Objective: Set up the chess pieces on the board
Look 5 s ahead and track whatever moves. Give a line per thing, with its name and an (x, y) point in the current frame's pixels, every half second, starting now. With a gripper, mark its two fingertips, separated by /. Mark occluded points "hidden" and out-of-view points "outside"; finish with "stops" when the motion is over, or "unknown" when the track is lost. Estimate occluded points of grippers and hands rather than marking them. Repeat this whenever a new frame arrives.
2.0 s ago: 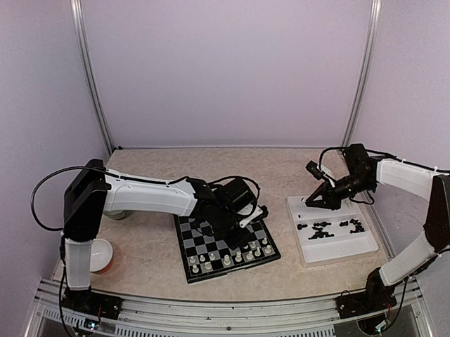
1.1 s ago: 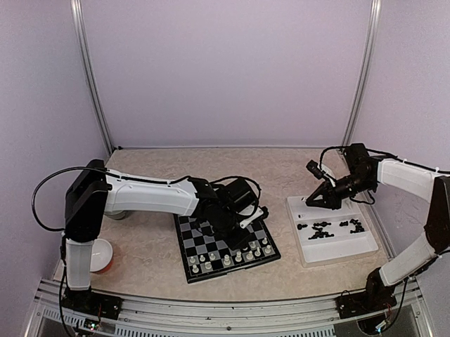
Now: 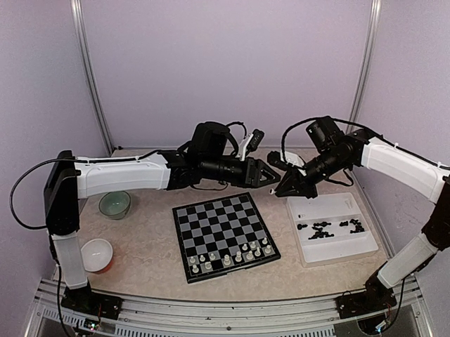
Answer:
white pawn: (274, 192) (273, 185) (273, 185) (276, 175) (283, 154) (283, 157) (283, 157) (283, 158) (273, 165) (263, 173) (246, 203)
robot's left gripper: (272, 179)/(279, 179) (271, 184)/(276, 184) (272, 184)/(274, 184) (272, 171)/(274, 170) (280, 153)/(282, 153) (280, 156)/(282, 155) (281, 157)/(283, 156) (281, 156)/(283, 156) (280, 157)/(283, 156) (231, 147)/(253, 146) (154, 125)/(183, 126)
robot's right gripper: (277, 195)/(277, 192) (276, 189)/(275, 186) (276, 190)/(276, 184) (294, 154)/(292, 152) (285, 161)/(281, 163) (287, 159)/(283, 161) (287, 158)/(284, 160) (287, 158)/(285, 159) (286, 156)/(285, 156) (270, 167)/(270, 166) (239, 211)/(239, 209)

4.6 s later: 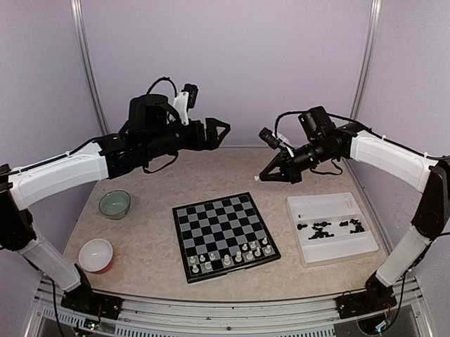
white pawn: (258, 178) (242, 212) (233, 236) (233, 250) stops
robot's left gripper: (204, 128)/(230, 128) (149, 133)/(177, 135) (134, 124)/(162, 123) (135, 132)/(162, 131) (137, 134)/(163, 132) (138, 135)/(164, 134) (139, 136)/(165, 134) (151, 136)/(174, 132) (186, 135)/(212, 137) (195, 140)/(216, 143) (200, 137)/(220, 140)
robot's right gripper: (261, 178)/(262, 177) (238, 224)/(238, 223) (234, 239)/(234, 237) (236, 248)/(235, 246) (237, 250)/(236, 248) (236, 251)/(235, 246) (235, 251)/(234, 245) (286, 193)/(288, 186) (342, 204)/(348, 199) (346, 207)/(353, 202) (345, 209)/(352, 205)

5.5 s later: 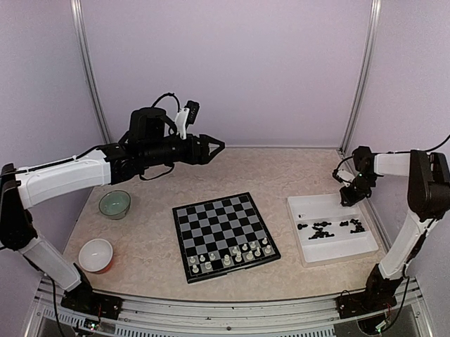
white pawn: (301, 216) (301, 216) (301, 216) (302, 215) (302, 215) (302, 215) (302, 215) (302, 216) (302, 216) (298, 189) (295, 162)
white pawn: hidden hidden hidden (345, 213) (343, 213) (340, 213) (338, 211) (336, 208) stops
robot's left gripper: (207, 143)/(224, 145) (210, 148)/(225, 150) (211, 149)/(226, 150) (213, 154)/(228, 155) (215, 153)/(231, 155) (217, 151)/(232, 152) (217, 153)/(233, 154) (215, 154)/(231, 155) (216, 154)/(231, 155) (217, 155)/(233, 156) (239, 154)/(256, 162)
robot's right gripper: (343, 204)/(348, 202) (342, 208)/(348, 205) (342, 209)/(349, 205) (346, 215)/(353, 211) (337, 210)/(340, 209) (329, 208)/(333, 205) (305, 212)/(307, 208) (301, 219)/(303, 214) (301, 217)/(302, 215) (307, 209)/(308, 207) (296, 161)/(296, 160)

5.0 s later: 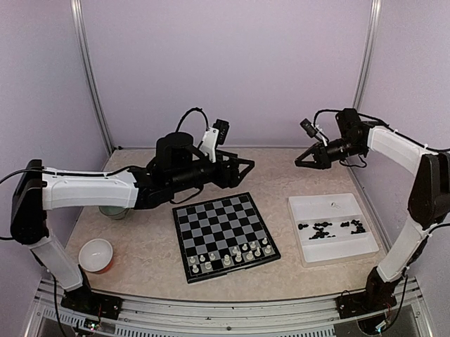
white pawn: (295, 162) (294, 156) hidden hidden hidden hidden (293, 154) (290, 154) (274, 151) (271, 156) (243, 188)
robot's left gripper: (236, 157)/(253, 163) (270, 152)/(291, 166) (283, 147)/(301, 159) (285, 150)/(299, 158) (287, 153)/(294, 157) (286, 152)/(295, 158) (287, 154)/(296, 159) (287, 156)/(293, 159) (276, 151)/(280, 153) (271, 159)/(274, 160) (229, 187)/(232, 189)
robot's right gripper: (297, 164)/(297, 163) (294, 155)/(293, 157) (294, 150)/(292, 151) (294, 150)/(292, 152) (294, 150)/(291, 152) (293, 150)/(291, 152) (292, 152)/(290, 154) (291, 154)/(289, 155) (293, 152)/(290, 154) (295, 150)/(294, 150) (295, 159)/(295, 157)

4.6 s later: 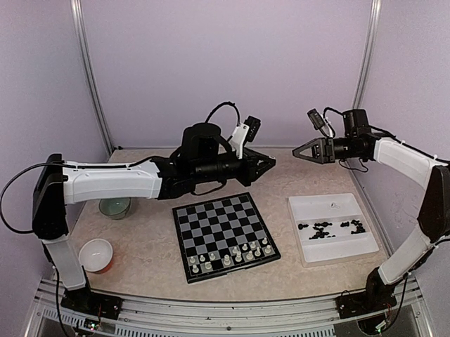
white pawn: (272, 158) (232, 199) (195, 237) (195, 238) (197, 236) (199, 233) (198, 234) hidden hidden (232, 222) (235, 222)
robot's left gripper: (270, 160)/(273, 162) (214, 210)/(216, 212) (193, 238)/(195, 240) (193, 230)/(202, 238) (189, 223)/(200, 231) (195, 226)/(204, 231) (193, 234)/(199, 238) (195, 239)/(198, 242) (202, 238)/(204, 239) (229, 224)/(230, 224) (233, 223)/(233, 223)
robot's right gripper: (295, 154)/(293, 154) (295, 160)/(295, 158) (298, 160)/(298, 158) (298, 161)/(298, 158) (297, 161)/(298, 158) (297, 162)/(298, 159) (297, 163)/(298, 160) (297, 164)/(297, 161) (282, 181)/(282, 176) (252, 215)/(247, 203) (245, 227)/(239, 214)

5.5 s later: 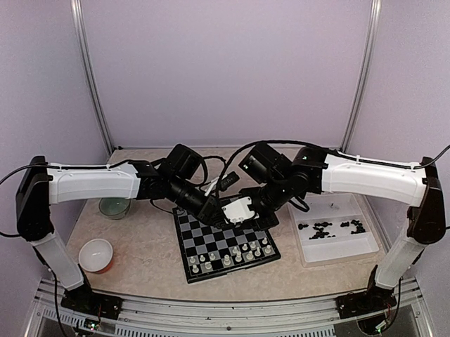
white pawn: (237, 225) (235, 214) (238, 190) (241, 178) (243, 179) (243, 179) (243, 180) hidden hidden (214, 221) (223, 248)
robot's left gripper: (234, 225)/(235, 225) (224, 213)/(229, 215) (220, 175)/(228, 180) (233, 178)/(239, 182) (235, 178)/(241, 183) (237, 178)/(243, 184) (240, 178)/(245, 184) (244, 176)/(247, 179) (240, 178)/(242, 179) (214, 212)/(215, 213) (225, 241)/(227, 243)
robot's right gripper: (240, 230)/(236, 221) (239, 216)/(238, 211) (240, 184)/(240, 181) (242, 186)/(241, 184) (243, 186)/(242, 185) (244, 187)/(243, 185) (244, 187)/(242, 186) (244, 187)/(242, 186) (248, 191)/(245, 185) (281, 188)/(282, 179) (283, 190)/(284, 180)

